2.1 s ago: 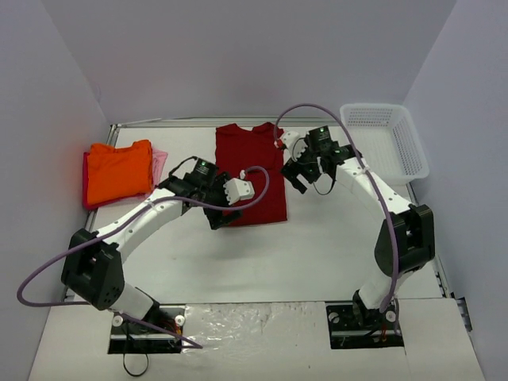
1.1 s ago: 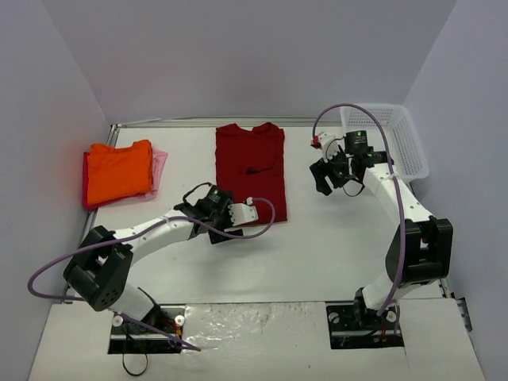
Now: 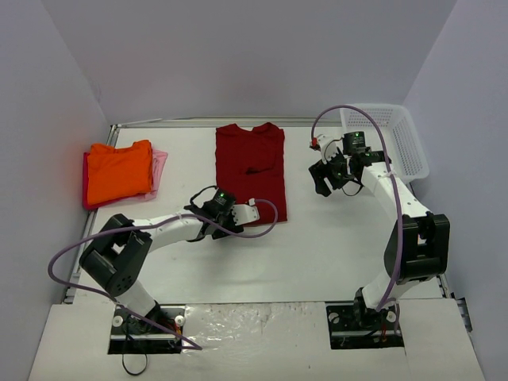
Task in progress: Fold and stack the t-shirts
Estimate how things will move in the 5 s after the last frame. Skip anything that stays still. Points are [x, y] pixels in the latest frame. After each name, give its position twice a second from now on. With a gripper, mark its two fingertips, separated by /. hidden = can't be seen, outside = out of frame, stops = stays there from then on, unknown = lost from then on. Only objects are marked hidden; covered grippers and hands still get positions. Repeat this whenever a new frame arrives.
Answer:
dark red t-shirt: [251, 175] [250, 174] [250, 175] [248, 177] [247, 179] [246, 179] [246, 179] [246, 179] [246, 179] [244, 179] [244, 184]
left gripper: [215, 238]/[243, 230] [216, 231]/[229, 227] [207, 229]/[220, 221] [204, 226]/[215, 225] [207, 229]/[215, 230] [207, 229]/[215, 231] [207, 229]/[215, 231] [207, 229]/[215, 231] [207, 229]/[214, 231] [206, 229]/[214, 231] [205, 233]/[212, 235]
right gripper: [327, 195]/[310, 167] [327, 196]/[310, 168] [325, 199]/[307, 172] [313, 218]/[293, 197] [306, 230]/[285, 218] [294, 234]/[273, 230] [285, 237]/[263, 232] [281, 236]/[262, 231] [276, 229]/[265, 227] [276, 225]/[269, 224] [280, 226]/[274, 224]

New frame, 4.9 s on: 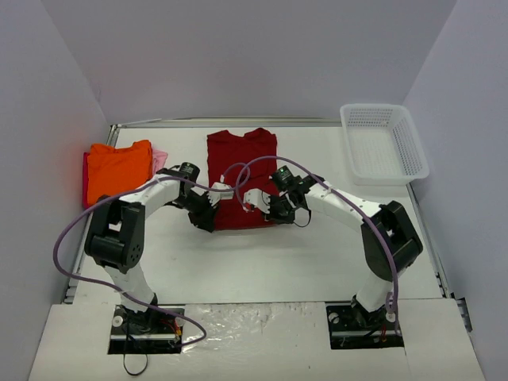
dark red t-shirt: [244, 180] [244, 195] [246, 212] [248, 216] [248, 212] [247, 206] [246, 199] [244, 198] [242, 197] stops
left gripper: [206, 229]/[213, 232] [202, 241]/[210, 244] [202, 258]/[210, 261] [199, 245]/[207, 248] [199, 229]/[206, 231] [199, 209]/[207, 211] [200, 190]/[208, 191] [198, 193]/[208, 193] [191, 194]/[199, 185] [179, 185]/[184, 161] [165, 185]/[164, 153]
right gripper: [278, 223]/[271, 221] [287, 235]/[281, 232] [294, 249]/[288, 246] [294, 239]/[289, 236] [290, 220]/[284, 217] [285, 197]/[279, 195] [279, 174]/[273, 173] [274, 172]/[264, 168] [271, 173]/[255, 167] [271, 171]/[247, 166] [265, 180]/[236, 182]

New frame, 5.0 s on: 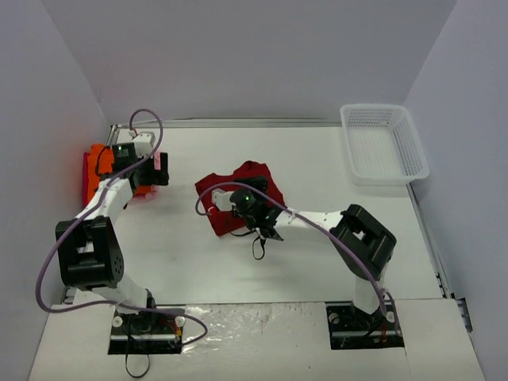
right gripper: [265, 179]/[237, 181] [259, 184]/[230, 188] [252, 189]/[224, 196] [261, 182]/[233, 188] [275, 171]/[247, 175] [285, 163]/[256, 164] [270, 179]/[239, 176] [250, 236]/[224, 234] [239, 249]/[208, 249] [235, 249]/[204, 249] [232, 246]/[202, 246]

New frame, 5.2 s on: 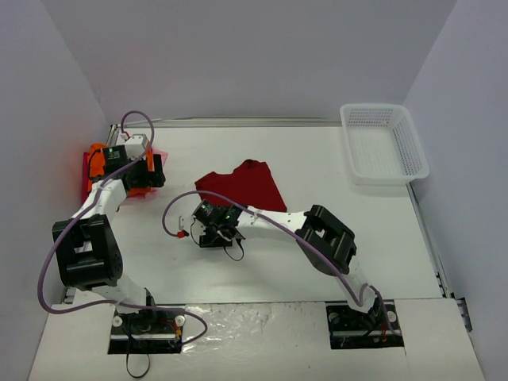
dark red t-shirt: [240, 197] [241, 195] [258, 180] [257, 179] [257, 179] [256, 179] [256, 179] [252, 178] [241, 174] [209, 167] [177, 161]
left gripper: [162, 186]/[158, 155] [164, 185]/[160, 154] [182, 176]/[173, 145] [199, 171]/[194, 142] [214, 173]/[212, 149] [218, 171]/[214, 153] [220, 168]/[217, 161] [222, 170]/[219, 164] [220, 173]/[222, 170] [194, 163]/[197, 161] [168, 153]/[172, 151]
right gripper: [231, 244]/[201, 245] [217, 234]/[206, 233] [231, 209]/[223, 206] [230, 203]/[222, 201] [229, 203]/[221, 201] [228, 202]/[220, 200] [233, 207]/[218, 204] [254, 216]/[223, 209] [323, 199]/[305, 175] [320, 206]/[302, 182] [316, 214]/[299, 189]

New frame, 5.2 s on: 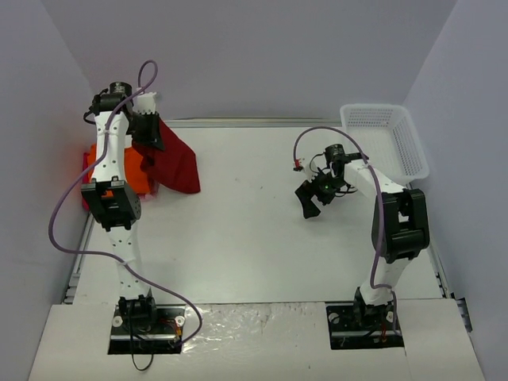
dark red t-shirt: [167, 159] [154, 153] [145, 148] [135, 141] [128, 141] [122, 146] [119, 155] [118, 161] [118, 163] stops
left gripper: [160, 150]/[164, 148] [145, 145]/[149, 143] [137, 140]/[140, 139] [125, 134]/[129, 132] [116, 134]/[121, 131] [109, 139]/[114, 137] [100, 150]/[105, 148] [96, 154]/[102, 152] [99, 150]/[107, 150] [102, 146]/[112, 148] [117, 157]/[125, 151]
right gripper: [314, 216]/[298, 191] [314, 218]/[297, 193] [311, 222]/[294, 198] [308, 225]/[290, 202] [308, 225]/[288, 203] [307, 225]/[287, 204] [307, 224]/[287, 204] [307, 223]/[286, 204] [307, 223]/[286, 204] [307, 222]/[286, 203] [315, 214]/[297, 192]

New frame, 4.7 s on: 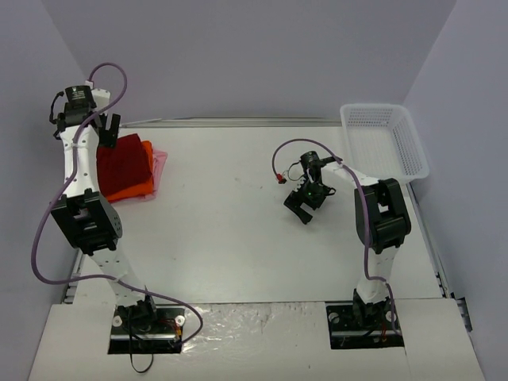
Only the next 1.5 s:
left gripper: [103, 145]/[113, 147] [123, 163]/[130, 153] [143, 181]/[147, 160] [163, 199]/[164, 166]
right gripper: [307, 222]/[286, 203] [318, 210]/[302, 187] [330, 198]/[318, 170] [341, 186]/[334, 154]

